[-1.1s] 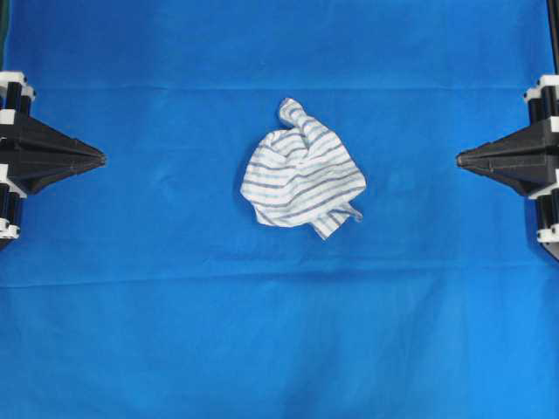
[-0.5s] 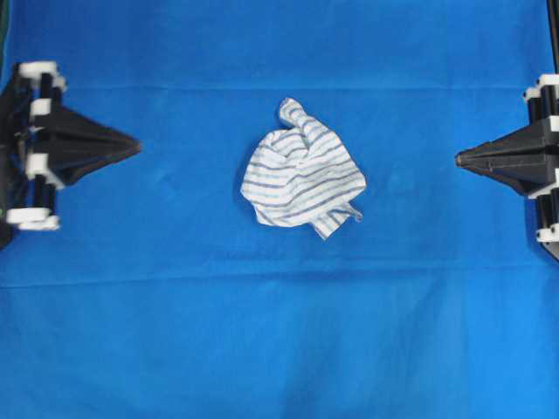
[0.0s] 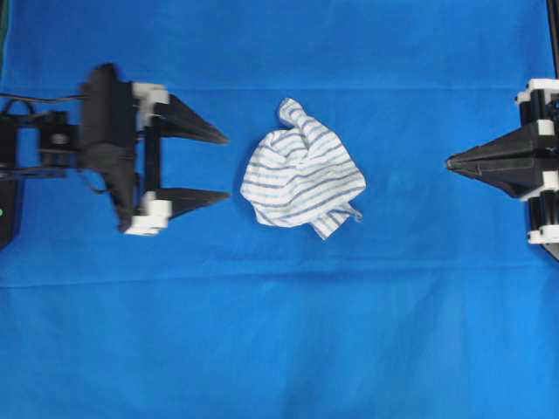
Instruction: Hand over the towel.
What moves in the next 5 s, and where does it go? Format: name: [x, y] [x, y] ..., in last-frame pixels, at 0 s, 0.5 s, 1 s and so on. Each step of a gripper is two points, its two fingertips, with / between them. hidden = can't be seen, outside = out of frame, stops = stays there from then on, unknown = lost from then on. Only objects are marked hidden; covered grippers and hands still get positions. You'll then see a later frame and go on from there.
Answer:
white towel with blue stripes: [302, 175] [302, 175] [303, 175] [306, 173] [295, 158] [273, 162] [272, 164] [265, 171] [250, 176] [233, 181] [249, 173]
robot's left gripper: [230, 130]/[231, 201] [286, 180]/[288, 237] [287, 203]/[287, 230] [292, 162]/[292, 169] [255, 128]/[255, 136] [245, 126]/[245, 135] [245, 131]/[245, 140] [245, 137]/[245, 145] [245, 137]/[245, 146] [245, 136]/[245, 145] [236, 104]/[236, 183]
robot's right gripper: [446, 186]/[443, 165] [438, 189]/[436, 169] [435, 191]/[433, 171] [436, 191]/[433, 171] [434, 192]/[432, 172] [432, 190]/[430, 170] [412, 221]/[405, 144] [294, 206]/[293, 130] [217, 216]/[218, 143] [215, 191]/[216, 167] [227, 191]/[227, 166]

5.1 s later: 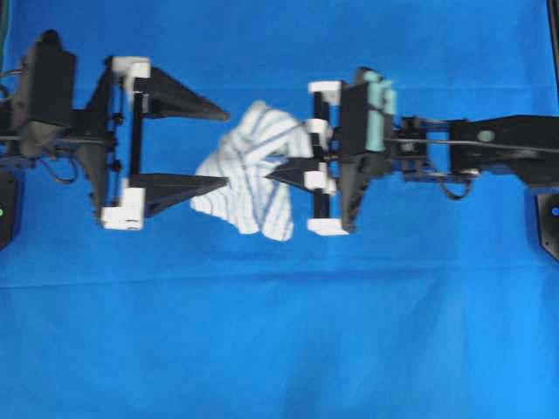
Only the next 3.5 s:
white towel with blue stripes: [254, 171] [325, 166] [305, 168] [290, 182] [286, 184] [278, 194] [276, 203] [276, 203]
robot's left gripper: [224, 101]/[223, 184] [149, 89]/[143, 177] [152, 91]/[146, 179] [156, 95]/[150, 181] [156, 98]/[151, 183] [157, 99]/[151, 184] [157, 100]/[152, 185] [141, 103]/[135, 187]
robot's right gripper: [239, 190]/[240, 165] [319, 185]/[318, 158] [286, 186]/[287, 165] [277, 208]/[277, 189] [274, 208]/[275, 187] [282, 208]/[286, 146] [361, 176]/[363, 97] [388, 174]/[389, 94]

